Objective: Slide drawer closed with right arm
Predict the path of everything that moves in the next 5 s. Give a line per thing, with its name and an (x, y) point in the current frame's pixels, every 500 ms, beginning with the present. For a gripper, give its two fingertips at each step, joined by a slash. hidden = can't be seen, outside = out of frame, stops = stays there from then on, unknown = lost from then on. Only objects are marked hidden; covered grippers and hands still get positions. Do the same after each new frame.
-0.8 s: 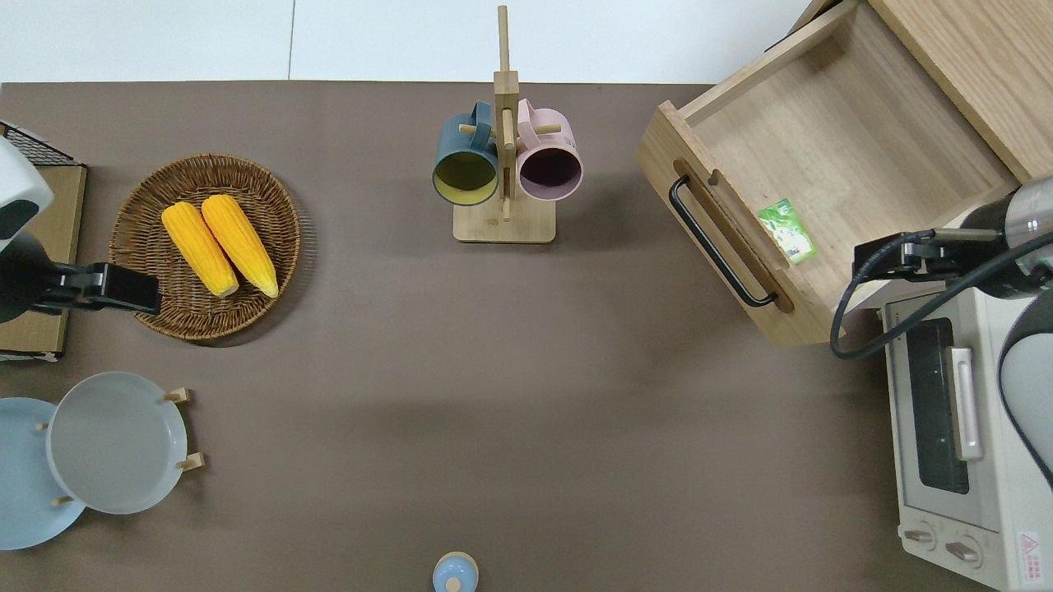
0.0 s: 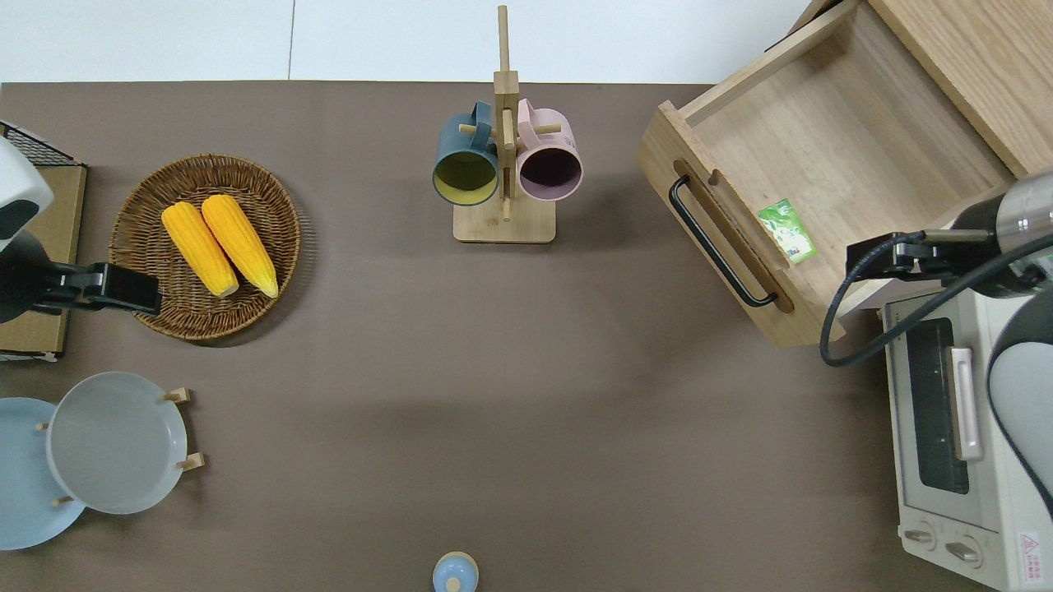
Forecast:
wooden drawer with black handle: (828, 173) (828, 173) (828, 173) (828, 173) (828, 173) (828, 173) (828, 173) (828, 173) (828, 173) (856, 154) (887, 134)
robot's right gripper: (940, 278)/(854, 273) (914, 278)/(869, 276) (891, 278)/(890, 278) (874, 279)/(873, 279) (789, 292)/(788, 292) (677, 326)/(677, 325) (649, 313)/(648, 312) (658, 288)/(658, 287) (670, 272)/(669, 271) (678, 260)/(678, 260) (720, 226)/(719, 225)

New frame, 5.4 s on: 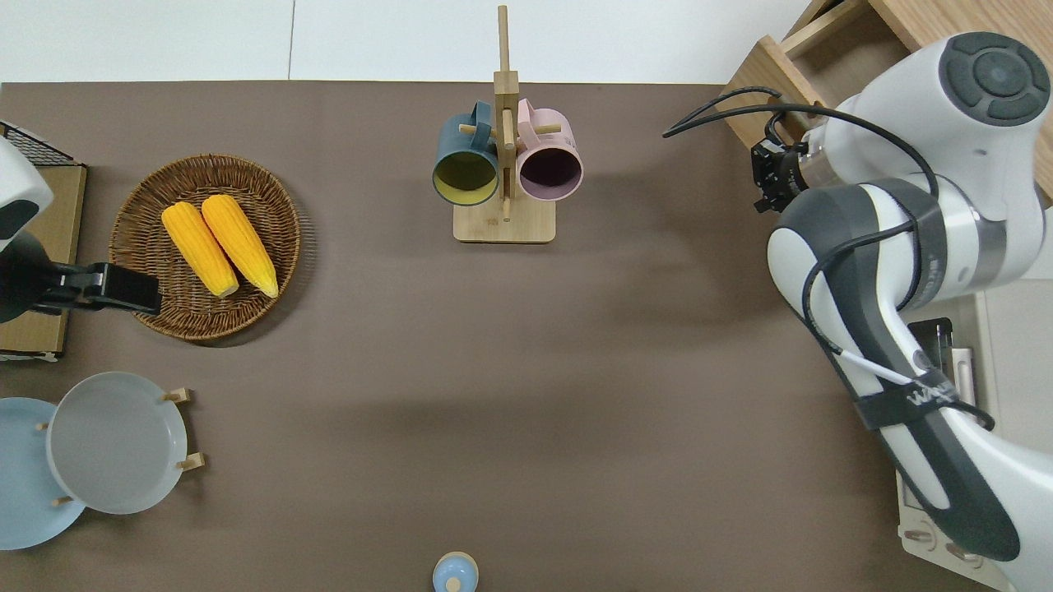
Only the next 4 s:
wooden drawer with black handle: (928, 107) (964, 83) (987, 66) (991, 63) stops
robot's right gripper: (763, 205)/(762, 204) (801, 192)/(801, 191) (828, 181)/(827, 180) (842, 178)/(842, 177) (843, 178)/(842, 178) (820, 178)/(820, 178) (762, 208)/(762, 208) (834, 260)/(833, 260) (865, 273)/(853, 273)

